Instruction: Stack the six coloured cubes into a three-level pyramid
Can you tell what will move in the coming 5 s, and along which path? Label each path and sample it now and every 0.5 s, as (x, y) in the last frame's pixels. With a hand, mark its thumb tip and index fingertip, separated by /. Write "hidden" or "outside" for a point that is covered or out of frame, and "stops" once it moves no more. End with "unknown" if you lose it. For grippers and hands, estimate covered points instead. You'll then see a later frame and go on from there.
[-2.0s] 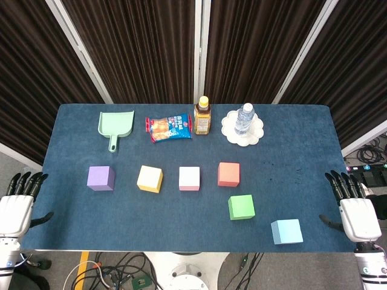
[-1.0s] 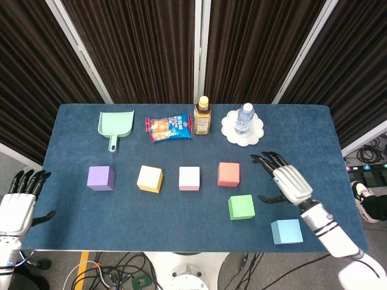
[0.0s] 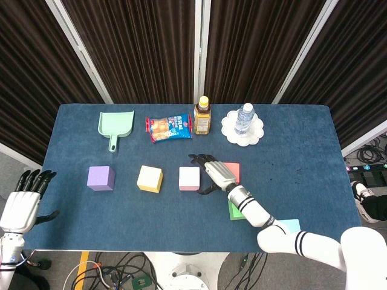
pink cube: (189, 179) (187, 176) (187, 167) stops
yellow cube: (150, 179) (150, 179) (150, 179) (150, 179) (150, 179) (150, 179) (150, 179) (150, 178) (154, 173) (164, 164) (167, 163)
left robot hand: (58, 212)/(56, 173) (57, 212)/(55, 174) (58, 211)/(55, 173) (65, 208)/(65, 169) (99, 194)/(110, 158) (132, 191)/(152, 159) (142, 190)/(160, 162) (143, 188)/(155, 165) (148, 183)/(157, 159) (158, 174)/(165, 149) (163, 173)/(171, 148)
right robot hand: (198, 192)/(189, 155) (188, 186)/(183, 151) (187, 177)/(184, 142) (195, 176)/(192, 141) (232, 172)/(232, 130) (263, 179)/(267, 135) (267, 182)/(271, 139) (268, 182)/(272, 139) (270, 181)/(275, 139) (272, 181)/(278, 138) (275, 181)/(282, 138)

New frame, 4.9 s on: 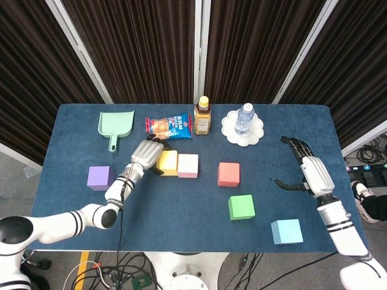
red cube: (229, 174) (229, 174) (229, 174) (229, 174) (229, 174) (229, 174) (229, 174) (229, 174) (221, 169) (213, 166) (210, 166)
light blue cube: (287, 232) (287, 232) (287, 232) (287, 232) (287, 232) (287, 232) (287, 232) (287, 232) (284, 232) (279, 233) (277, 233)
left robot hand: (163, 173)/(170, 148) (164, 174)/(173, 149) (165, 174)/(174, 150) (166, 175)/(175, 150) (167, 176)/(177, 150) (166, 178)/(178, 145) (138, 175)/(146, 138) (124, 183)/(130, 146) (121, 180)/(126, 143) (122, 181)/(127, 142) (129, 189)/(137, 150)
right robot hand: (275, 181)/(281, 138) (277, 181)/(284, 138) (277, 180)/(284, 138) (278, 180)/(285, 138) (279, 180)/(287, 138) (278, 183)/(285, 141) (265, 190)/(265, 151) (239, 188)/(232, 151) (227, 181)/(223, 145) (216, 176)/(213, 141) (212, 175)/(209, 141)

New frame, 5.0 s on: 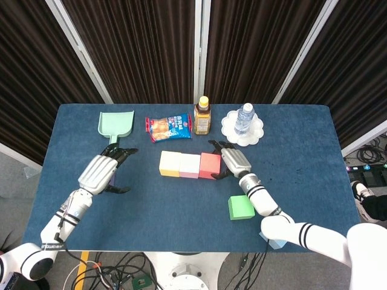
pink cube: (190, 166) (188, 165) (186, 165) (185, 165) (184, 165) stops
yellow cube: (170, 164) (168, 164) (166, 164) (165, 164) (164, 164) stops
red cube: (210, 166) (208, 167) (206, 166) (204, 165) stops
left robot hand: (129, 189)/(137, 150) (128, 190)/(135, 150) (127, 190)/(135, 150) (127, 190)/(135, 150) (127, 190)/(135, 151) (127, 190)/(134, 151) (127, 190)/(134, 150) (125, 190)/(133, 150) (119, 190)/(125, 150) (109, 190)/(114, 153) (104, 190)/(109, 156)
right robot hand: (212, 175)/(209, 141) (210, 176)/(206, 142) (207, 175)/(203, 142) (207, 174)/(201, 141) (205, 174)/(200, 141) (205, 174)/(199, 141) (204, 174)/(198, 141) (205, 174)/(198, 141) (223, 168)/(218, 132) (265, 172)/(265, 133) (265, 176)/(266, 138)

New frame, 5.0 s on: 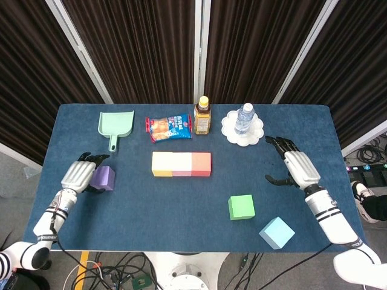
purple cube: (101, 178) (102, 179) (119, 168) (143, 155) (161, 156) (172, 156) stops
left robot hand: (104, 190)/(109, 156) (103, 191)/(107, 163) (122, 179)/(124, 153) (144, 167)/(148, 140) (162, 168)/(166, 140) (173, 167)/(178, 140) stops
right robot hand: (265, 176)/(266, 138) (263, 176)/(264, 138) (269, 175)/(270, 136) (273, 173)/(276, 134) (276, 173)/(279, 134) (279, 172)/(282, 133) stops

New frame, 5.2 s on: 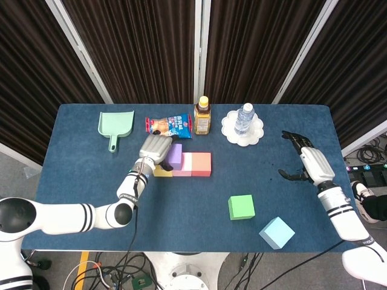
green cube: (241, 207) (241, 207) (241, 207) (241, 207) (241, 207) (241, 206) (234, 190) (217, 163) (202, 154) (196, 156) (194, 157)
left robot hand: (172, 169)/(178, 139) (171, 171)/(178, 133) (143, 171)/(145, 129) (108, 175)/(105, 132) (104, 180)/(101, 138) (102, 181)/(99, 138) (101, 181)/(96, 137) (100, 181)/(95, 138) (99, 182)/(94, 139) (100, 186)/(96, 142) (101, 187)/(96, 143)
right robot hand: (279, 170)/(282, 132) (280, 170)/(284, 132) (274, 190)/(273, 151) (260, 213)/(251, 175) (251, 219)/(237, 181) (245, 219)/(230, 184) (236, 201)/(224, 169) (218, 172)/(207, 138) (203, 164)/(190, 131) (197, 165)/(184, 133) (196, 166)/(182, 134)

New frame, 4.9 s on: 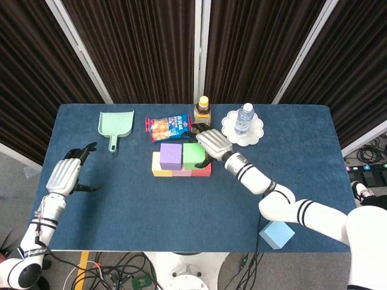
left robot hand: (100, 187)/(96, 143) (101, 187)/(97, 144) (101, 187)/(97, 144) (100, 188)/(96, 144) (100, 188)/(97, 145) (100, 189)/(96, 146) (100, 189)/(97, 146) (101, 189)/(97, 146) (101, 189)/(97, 147) (112, 186)/(110, 143) (139, 178)/(143, 136)
right robot hand: (196, 166)/(183, 134) (194, 166)/(181, 135) (193, 166)/(180, 135) (192, 166)/(179, 135) (192, 165)/(178, 133) (192, 165)/(178, 132) (192, 165)/(179, 132) (193, 166)/(179, 133) (193, 168)/(180, 133) (204, 168)/(192, 129) (229, 164)/(222, 121)

